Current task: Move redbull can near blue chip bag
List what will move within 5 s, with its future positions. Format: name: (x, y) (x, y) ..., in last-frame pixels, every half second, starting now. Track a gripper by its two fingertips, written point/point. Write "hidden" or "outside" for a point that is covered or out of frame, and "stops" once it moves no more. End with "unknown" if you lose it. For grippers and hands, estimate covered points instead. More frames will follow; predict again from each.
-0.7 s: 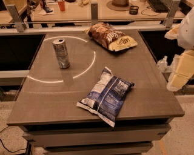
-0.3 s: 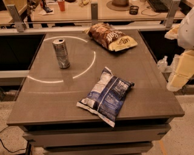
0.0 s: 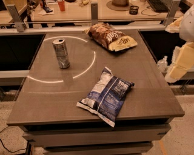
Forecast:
robot gripper with yellow fingers: (168, 79)/(166, 29) (155, 60)/(158, 15) (140, 51)/(146, 10) (125, 47)/(132, 12) (117, 45)/(117, 15) (109, 50)/(113, 21) (101, 54)/(109, 26) (92, 57)/(104, 31) (80, 60)/(93, 35) (70, 63)/(84, 38) (64, 64)/(77, 38)

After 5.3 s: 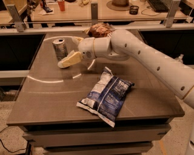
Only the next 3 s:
silver Red Bull can: (61, 54) (61, 54) (61, 54) (63, 51) (69, 48) (75, 53) (79, 60)
robot gripper with yellow fingers: (60, 65)/(72, 39) (56, 64)/(67, 41) (54, 60)/(62, 45) (56, 56)/(64, 45) (62, 54)/(69, 43) (67, 59)/(75, 47) (72, 66)/(80, 54)

